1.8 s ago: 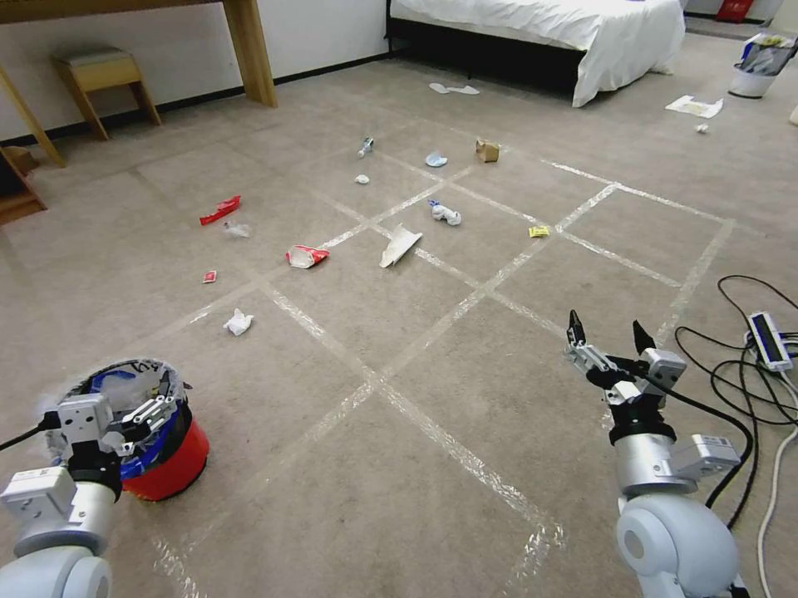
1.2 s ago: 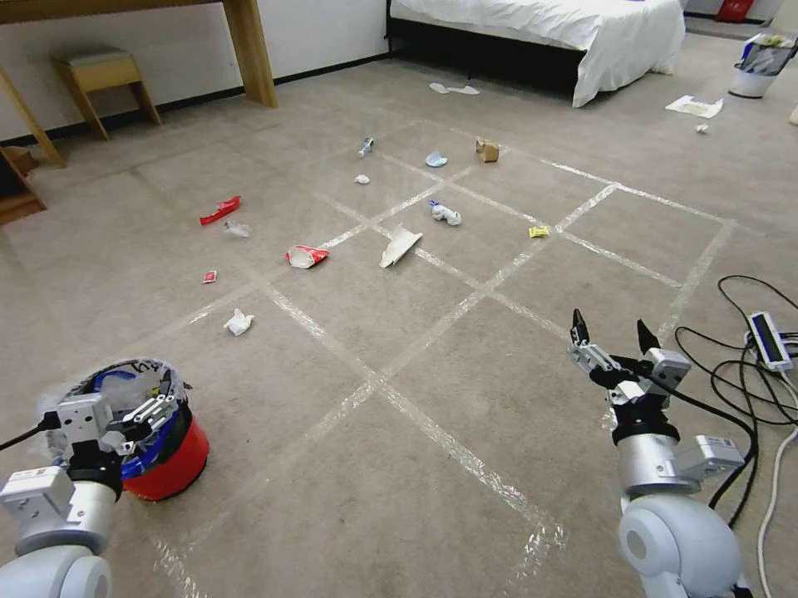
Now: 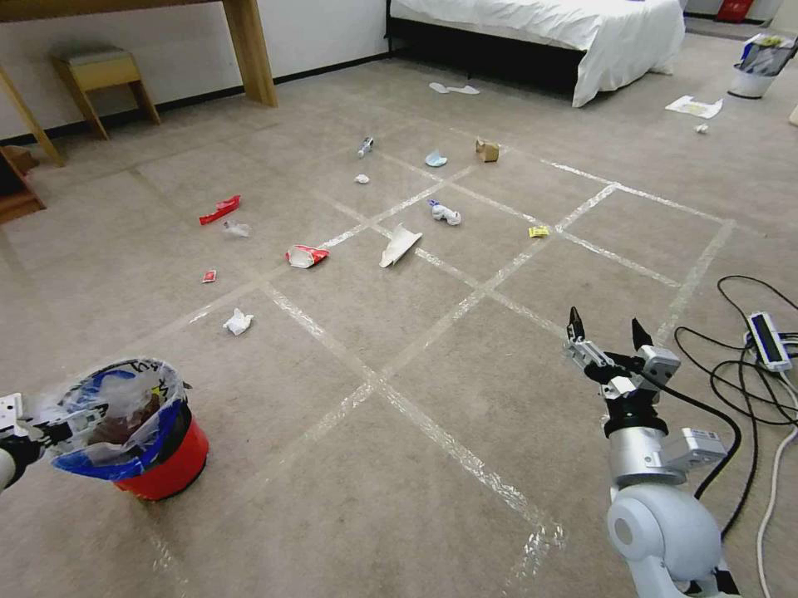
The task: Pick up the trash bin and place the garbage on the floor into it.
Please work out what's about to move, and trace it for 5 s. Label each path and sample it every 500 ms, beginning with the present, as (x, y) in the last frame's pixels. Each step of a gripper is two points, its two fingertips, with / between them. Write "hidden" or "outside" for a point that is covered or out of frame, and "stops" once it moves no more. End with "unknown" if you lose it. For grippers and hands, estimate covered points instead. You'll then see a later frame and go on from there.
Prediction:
red trash bin with plastic liner: (132, 430) (132, 430) (132, 430) (132, 430) (132, 430) (128, 431) (121, 425) (135, 393) (161, 373) (180, 393) (188, 406)
robot's left gripper: (47, 426)/(108, 407) (36, 434)/(88, 415) (32, 449)/(81, 428) (42, 443)/(89, 422) (54, 442)/(97, 423) (68, 438)/(86, 430) (72, 424)/(72, 424) (61, 385)/(61, 384) (130, 356)/(130, 356) (131, 391)/(132, 391) (140, 402)/(140, 402)
robot's right gripper: (637, 323)/(576, 310) (622, 325)/(563, 313) (620, 324)/(560, 313) (618, 324)/(558, 313) (622, 322)/(562, 311) (624, 322)/(563, 310) (625, 321)/(565, 308) (626, 317)/(567, 304) (652, 312)/(589, 297) (660, 303)/(596, 289) (671, 299)/(603, 286)

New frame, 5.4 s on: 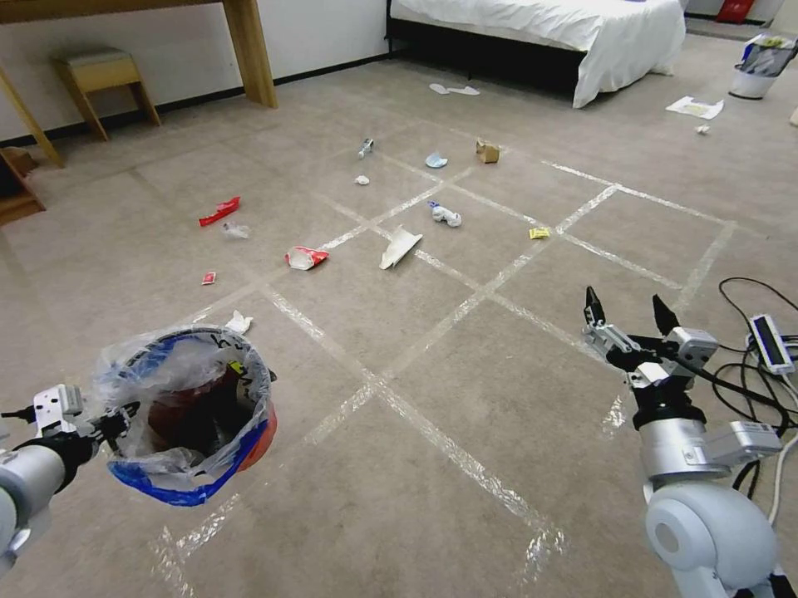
red trash bin with plastic liner: (187, 414) (180, 410) (159, 408) (142, 406) (127, 405) (128, 404) (126, 403) (124, 403) stops
long white paper towel: (400, 248) (399, 262) (399, 277) (400, 293) (400, 308) (400, 326) (401, 341) (402, 355) (403, 364) (403, 365) (403, 373)
robot's left gripper: (136, 405)/(136, 405) (129, 402)/(129, 402) (110, 406)/(110, 406) (86, 406)/(87, 406) (75, 411)/(75, 411) (78, 410)/(78, 410) (76, 408)/(76, 408) (75, 407)/(75, 407) (73, 409)/(74, 409) stops
robot's right gripper: (658, 300)/(592, 291) (649, 301)/(584, 292) (648, 301)/(584, 292) (652, 300)/(587, 291) (651, 298)/(586, 289) (650, 299)/(585, 290) (648, 301)/(584, 291) (645, 301)/(582, 292) (640, 304)/(578, 294) stops

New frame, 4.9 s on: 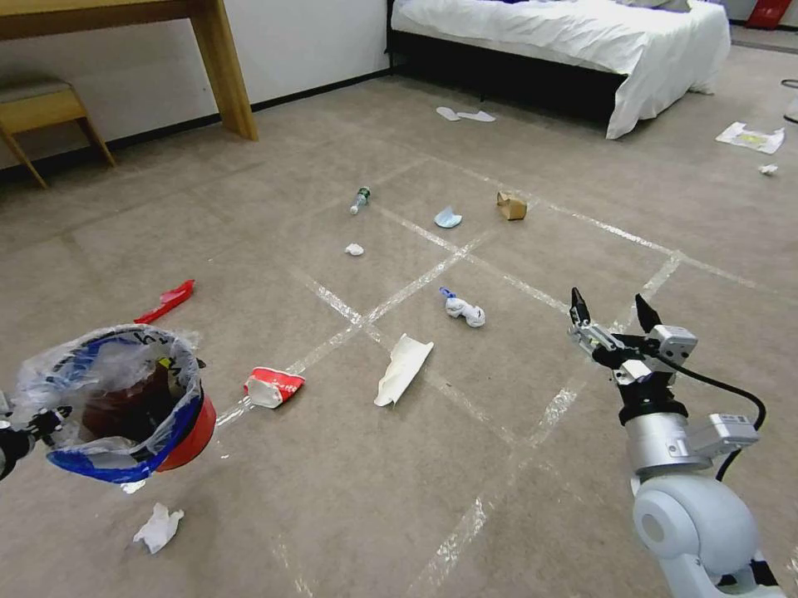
red trash bin with plastic liner: (118, 402) (121, 406) (117, 407) (114, 414) (111, 423) (112, 425) (113, 423) (118, 419) (124, 417) stops
long white paper towel: (403, 369) (403, 387) (403, 387) (403, 387) (403, 387) (403, 387) (403, 387) (403, 387) (401, 387) (397, 380) (401, 343)
robot's left gripper: (68, 410)/(69, 410) (71, 414)/(71, 414) (67, 416)/(67, 416) (64, 422)/(64, 422) (63, 434)/(63, 434) (58, 435)/(58, 435) (63, 432)/(63, 432) (69, 423)/(70, 423) (76, 420)/(77, 420) stops
robot's right gripper: (641, 299)/(577, 291) (635, 300)/(573, 291) (598, 322)/(544, 308) (462, 383)/(424, 361) (437, 400)/(402, 379) (420, 414)/(387, 395) (418, 414)/(385, 396) (419, 409)/(389, 393) (408, 406)/(394, 399) (394, 402)/(394, 402) (410, 369)/(410, 369)

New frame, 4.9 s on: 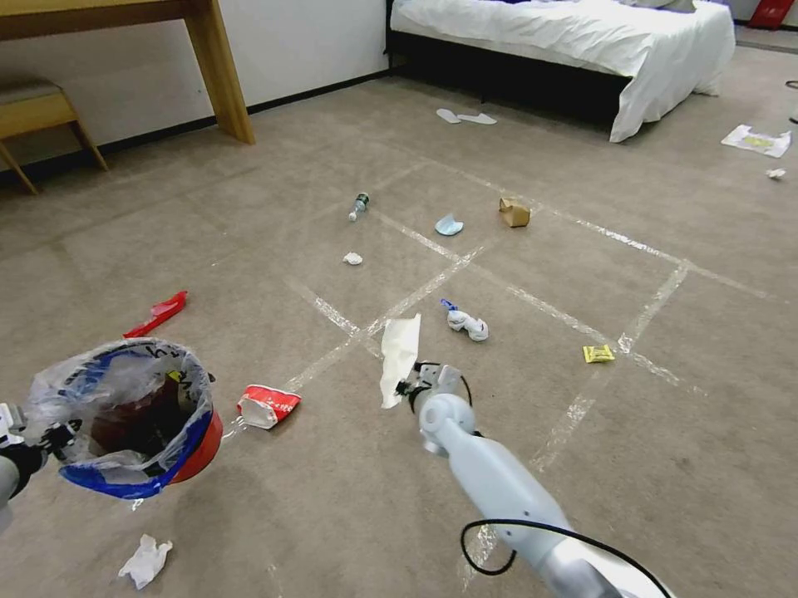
red trash bin with plastic liner: (127, 417) (137, 412) (155, 414) (166, 407) (171, 402) (173, 401) (175, 400) (174, 399) (173, 399) (173, 399) (166, 399)
long white paper towel: (399, 359) (411, 282) (369, 166) (193, 147) (90, 205) (73, 267) (78, 292) (78, 312) (100, 346) (128, 384) (125, 393)
robot's left gripper: (79, 423)/(79, 423) (90, 417)/(90, 417) (107, 415)/(107, 415) (121, 404)/(121, 404) (124, 400)/(125, 400) (125, 393)/(126, 393) stops
robot's right gripper: (405, 379)/(405, 379) (416, 311)/(415, 311) (373, 226)/(373, 226) (238, 216)/(238, 216) (143, 304)/(143, 304) (140, 346)/(139, 347) (149, 345)/(149, 345) (157, 361)/(157, 361) (168, 355)/(155, 368) (189, 340)/(151, 376) (195, 299)/(144, 337)

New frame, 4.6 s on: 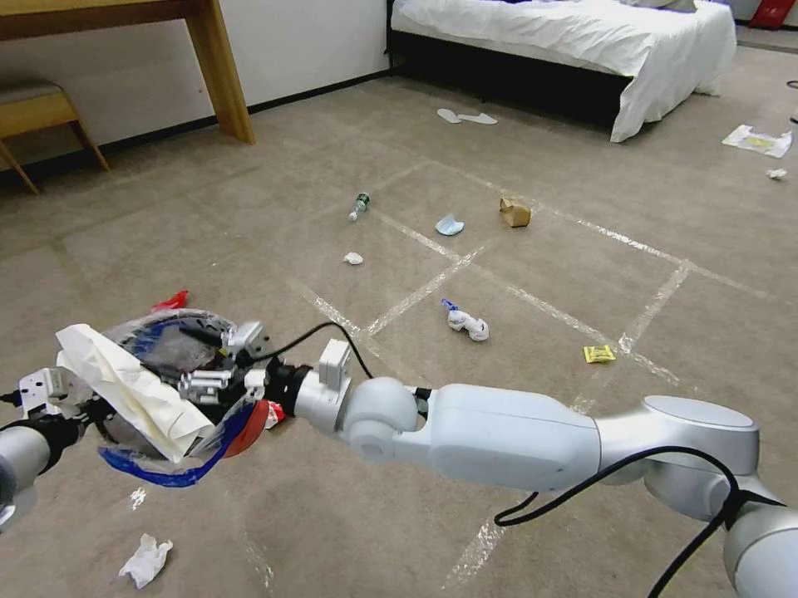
red trash bin with plastic liner: (173, 399) (164, 399) (155, 400) (144, 404) (132, 410) (121, 415) (116, 419) (112, 422) (108, 425) (103, 428) (98, 431)
long white paper towel: (133, 391) (123, 394) (113, 396) (101, 402) (89, 409) (77, 416) (72, 420) (68, 424) (65, 427) (60, 432) (56, 436)
robot's left gripper: (126, 391)/(126, 391) (123, 393)/(124, 393) (104, 396)/(105, 396) (80, 415)/(81, 415) (70, 419)/(71, 419) (63, 420)/(64, 420) (61, 431)/(61, 431) (53, 432)/(53, 432) (49, 433)/(49, 433) (44, 437)/(44, 437) (37, 441)/(37, 441)
robot's right gripper: (189, 335)/(151, 370) (199, 270)/(141, 305) (529, 130)/(483, 127) (611, 171)/(558, 168) (623, 197)/(566, 195) (602, 206)/(547, 202) (609, 221)/(551, 217) (614, 236)/(555, 235) (602, 238)/(543, 237) (590, 242)/(531, 242) (568, 267)/(520, 264)

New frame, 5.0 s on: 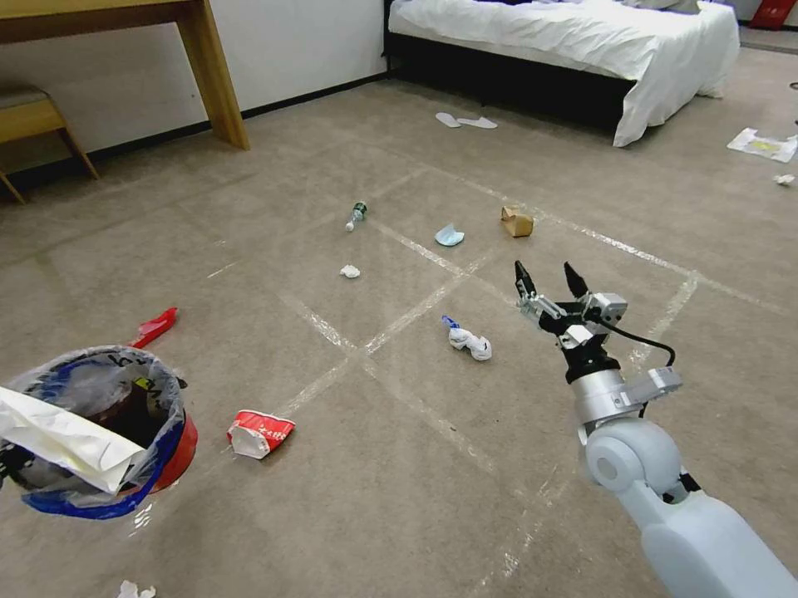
red trash bin with plastic liner: (98, 431) (99, 425) (99, 420) (101, 416) (104, 415) (107, 415) (108, 415) (108, 415) (108, 416) stops
long white paper towel: (56, 436) (58, 431) (59, 426) (61, 422) (64, 422) stops
robot's left gripper: (37, 441)/(37, 441) (16, 447)/(17, 447) (23, 425)/(24, 425) (41, 422)/(42, 422) (41, 425)/(41, 425) (43, 422)/(44, 422) (49, 421)/(49, 421) (49, 421)/(49, 421) (48, 422)/(48, 422) (47, 426)/(47, 426) (44, 427)/(45, 427)
robot's right gripper: (568, 267)/(520, 264) (567, 266)/(523, 264) (601, 238)/(543, 242) (608, 239)/(546, 244) (613, 250)/(551, 254) (621, 250)/(557, 255) (625, 249)/(560, 254) (625, 251)/(561, 257) (625, 249)/(561, 256) (619, 250)/(556, 257) (613, 251)/(551, 257)

